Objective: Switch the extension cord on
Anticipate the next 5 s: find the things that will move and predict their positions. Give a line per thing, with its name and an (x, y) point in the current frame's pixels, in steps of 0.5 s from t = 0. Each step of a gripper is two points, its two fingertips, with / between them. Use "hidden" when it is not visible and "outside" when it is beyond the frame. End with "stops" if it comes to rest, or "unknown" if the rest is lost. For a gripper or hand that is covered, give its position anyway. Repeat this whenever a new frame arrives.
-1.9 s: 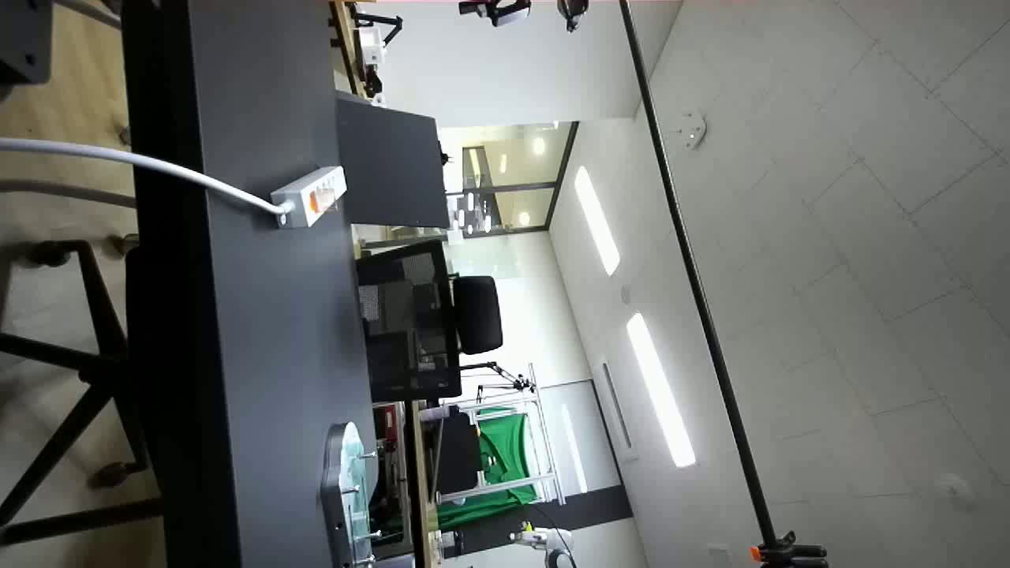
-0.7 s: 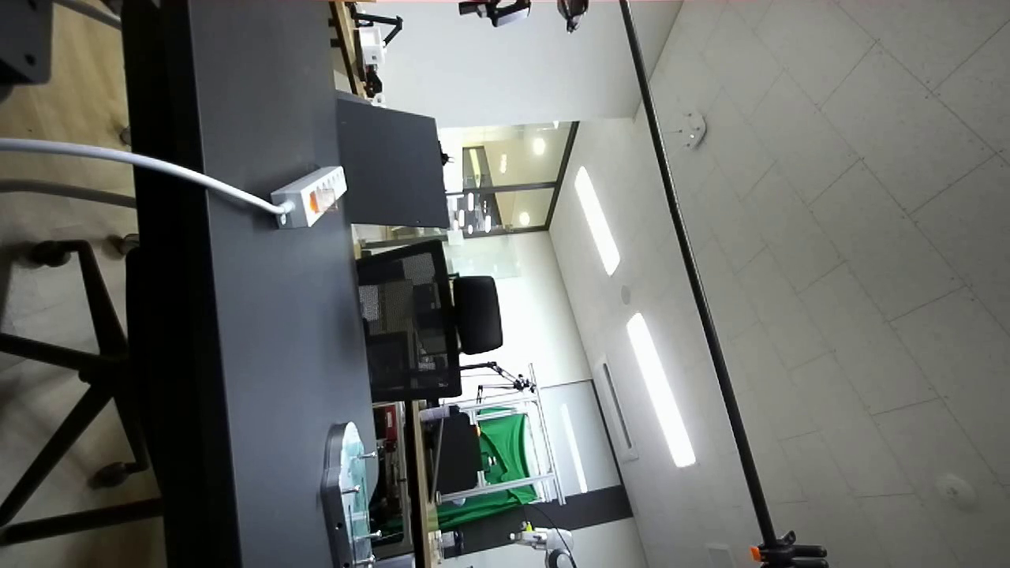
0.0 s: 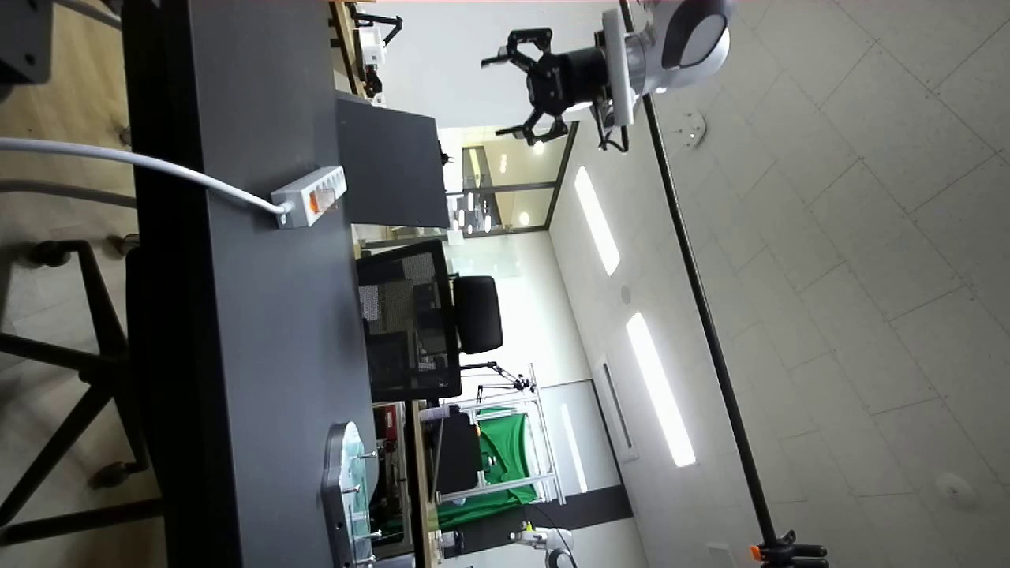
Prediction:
black two-finger gripper: (481, 63)/(496, 133) (472, 97)/(485, 167) (459, 114)/(470, 179) (444, 130)/(455, 191) (418, 153)/(426, 201) (367, 189)/(371, 207) (355, 202)/(357, 207) (341, 204)/(342, 208) (341, 204)/(342, 208) (331, 202)/(333, 206) (322, 202)/(324, 206)

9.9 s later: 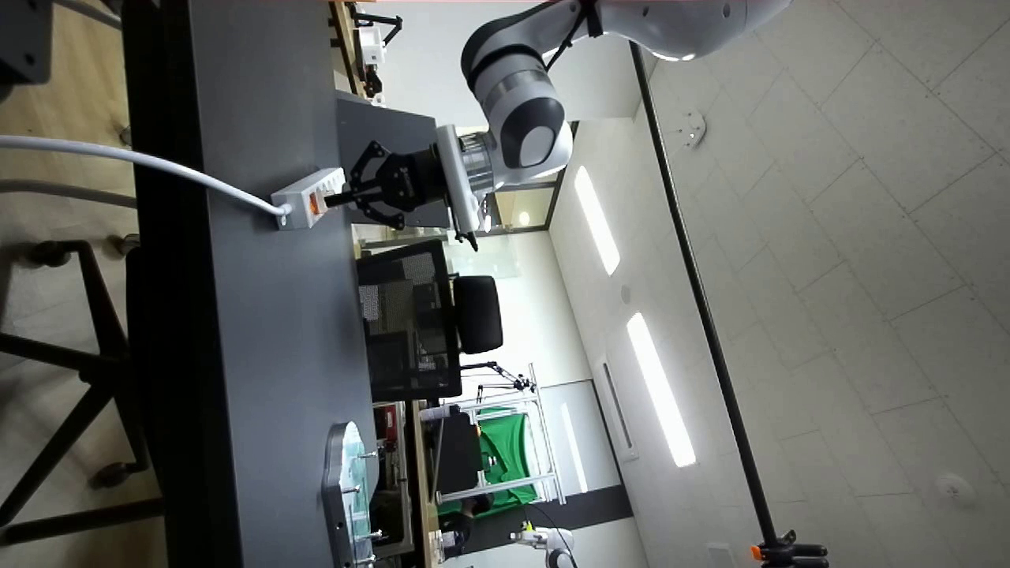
white power strip with orange switch: (309, 197) (309, 197) (309, 197) (309, 197) (309, 198) (309, 199) (309, 200) (310, 200) (310, 198) (309, 191) (307, 177)
black two-finger gripper: (325, 199)/(327, 204) (322, 197)/(324, 202) (319, 199)/(320, 204) (316, 201)/(317, 205) (314, 203)/(316, 208) (311, 207)/(312, 211) (312, 209)/(312, 214) (312, 210)/(312, 216) (312, 205)/(311, 211) (312, 195)/(310, 201) (314, 180)/(311, 186)

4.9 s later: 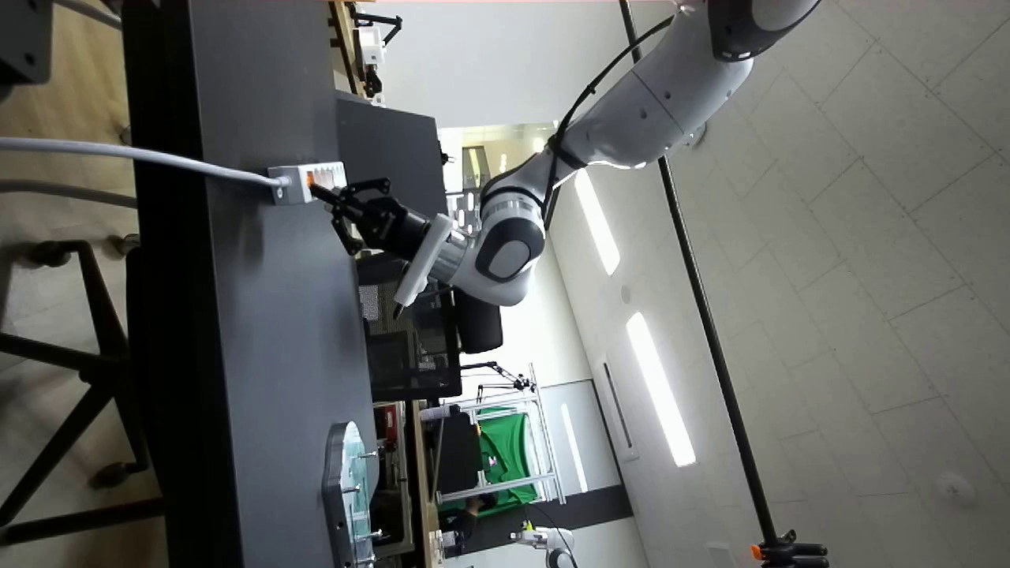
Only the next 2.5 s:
white power strip with orange switch: (308, 183) (306, 160) (305, 137) (305, 128) stops
black two-finger gripper: (312, 186)/(309, 192) (318, 163)/(315, 169) (323, 140)/(320, 145) (378, 145)/(374, 154) (421, 151)/(414, 181) (423, 147)/(415, 192)

